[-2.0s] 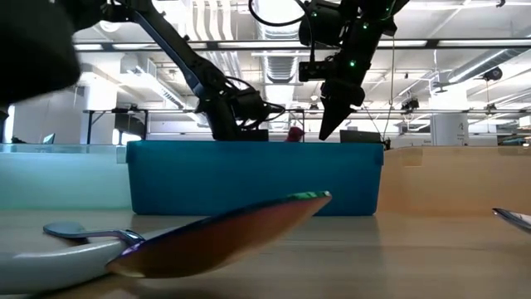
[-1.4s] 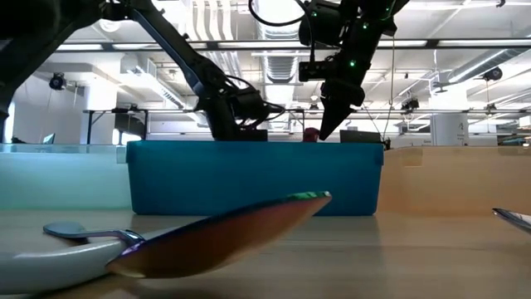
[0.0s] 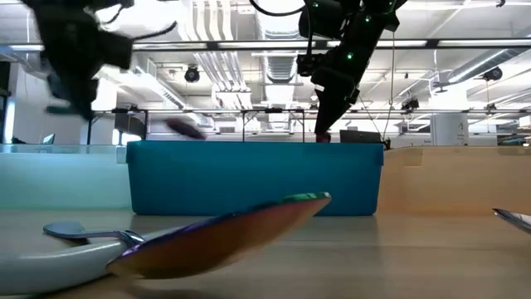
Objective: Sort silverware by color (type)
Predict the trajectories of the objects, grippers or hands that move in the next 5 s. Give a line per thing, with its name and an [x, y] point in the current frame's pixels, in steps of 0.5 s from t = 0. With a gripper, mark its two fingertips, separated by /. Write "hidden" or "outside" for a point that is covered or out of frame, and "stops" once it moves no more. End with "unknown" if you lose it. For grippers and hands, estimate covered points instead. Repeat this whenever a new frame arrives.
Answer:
spoon with mint green handle: hidden hidden hidden hidden hidden hidden hidden hidden hidden [202, 126] [233, 93]
robot's left gripper: [84, 123]/[84, 121] [55, 151]/[56, 146] [114, 133]/[118, 135] [104, 167]/[113, 168] [135, 159]/[138, 161] [140, 178]/[142, 181] [136, 187]/[137, 190] [136, 195]/[137, 195] [153, 178]/[154, 178] [210, 120]/[211, 119] [257, 64]/[257, 63]
robot's right gripper: [320, 132]/[322, 132] [319, 132]/[321, 131] [307, 126]/[309, 126] [307, 126]/[309, 125] [308, 126]/[309, 126] [309, 127]/[310, 127] [309, 132]/[311, 131] [310, 132]/[311, 131] [310, 133]/[312, 132] [280, 128]/[284, 129] [255, 92]/[259, 96]

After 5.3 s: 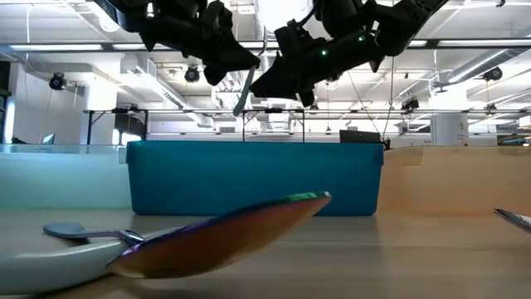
spoon with mint green handle: [251, 73] [254, 74] [259, 73] [265, 77] [282, 85] [339, 96] hidden hidden hidden hidden hidden
robot's left gripper: [258, 65]/[258, 64] [259, 63]/[259, 62] [269, 57]/[269, 56] [273, 56]/[274, 55] [262, 75]/[263, 70] [230, 119]/[232, 117] [227, 143]/[229, 142] [237, 161]/[239, 161] [270, 169]/[271, 170] [274, 180]/[275, 181] [270, 181]/[271, 183]
robot's right gripper: [253, 88]/[256, 92] [254, 89]/[256, 91] [248, 75]/[254, 82] [252, 81]/[253, 83] [266, 92]/[268, 94] [341, 115]/[342, 117] [412, 146]/[412, 147] [417, 153]/[419, 155] [411, 154]/[410, 153] stops

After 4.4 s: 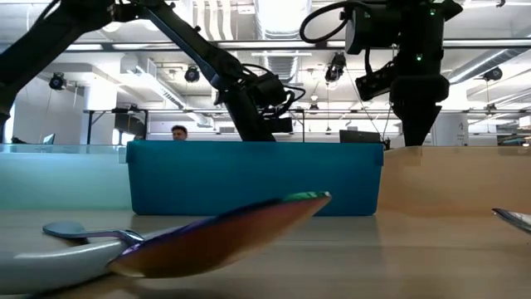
robot's left gripper: [275, 178]/[276, 180] [270, 181]/[271, 183] [264, 183]/[264, 185] [247, 198]/[247, 199] [231, 201]/[231, 201] [231, 190]/[231, 190] [241, 130]/[241, 130] [208, 130]/[207, 130] [208, 145]/[207, 145] [203, 147]/[201, 140] [191, 135]/[187, 128]
robot's right gripper: [413, 154]/[413, 153] [414, 155]/[413, 153] [413, 155]/[412, 153] [410, 155]/[409, 152] [411, 155]/[410, 152] [411, 155]/[409, 152] [409, 155]/[409, 152] [412, 153]/[412, 151] [407, 151]/[406, 150] [407, 151]/[406, 150] [406, 134]/[404, 137]

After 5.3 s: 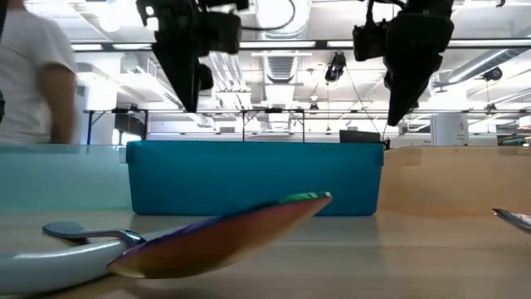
iridescent metal spoon: hidden hidden hidden hidden hidden hidden [524, 86] [408, 55] [332, 34] [303, 25] [273, 15]
robot's left gripper: [188, 110]/[185, 104] [175, 87]/[173, 79] [195, 51]/[191, 38] outside outside outside outside outside outside [271, 1]/outside [250, 5]/outside
robot's right gripper: [394, 118]/[394, 123] [421, 96]/[419, 110] outside outside outside outside outside [399, 38]/[399, 38] outside outside outside

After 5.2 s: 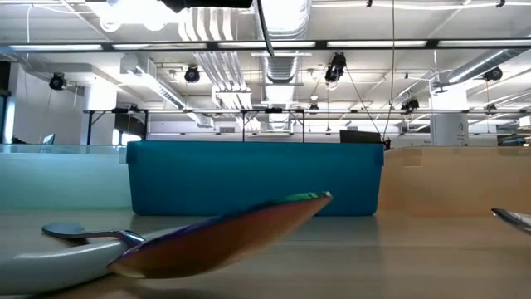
iridescent metal spoon: [261, 12] [223, 23] [185, 35] [144, 51] [85, 81] hidden [106, 195] stops
robot's left gripper: [251, 3]/outside outside outside [114, 84]/[114, 84] [63, 100]/[63, 100] [60, 109]/[59, 109] [95, 101]/[93, 95] [128, 80]/[128, 70] [129, 77]/[127, 66] stops
robot's right gripper: outside outside outside [300, 5]/[303, 15] [354, 60]/[355, 67] [367, 71]/[367, 76] [425, 76]/[423, 89] outside outside outside outside

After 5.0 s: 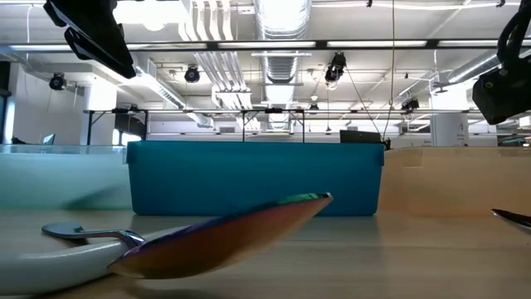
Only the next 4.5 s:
utensil with mint green handle: hidden hidden hidden hidden [528, 88] [502, 105] [463, 138] hidden hidden hidden
robot's left gripper: [132, 77]/[130, 67] [132, 77]/[130, 67] [132, 77]/[129, 67] [133, 75]/[130, 64] [133, 75]/[131, 64] [133, 74]/[131, 63] [133, 74]/[132, 63] [121, 71]/[118, 55] outside outside
robot's right gripper: outside outside outside outside outside [444, 95]/[443, 97] [421, 147]/[419, 145] [424, 149]/[421, 146] [439, 145]/[434, 142] [452, 141]/[446, 140]

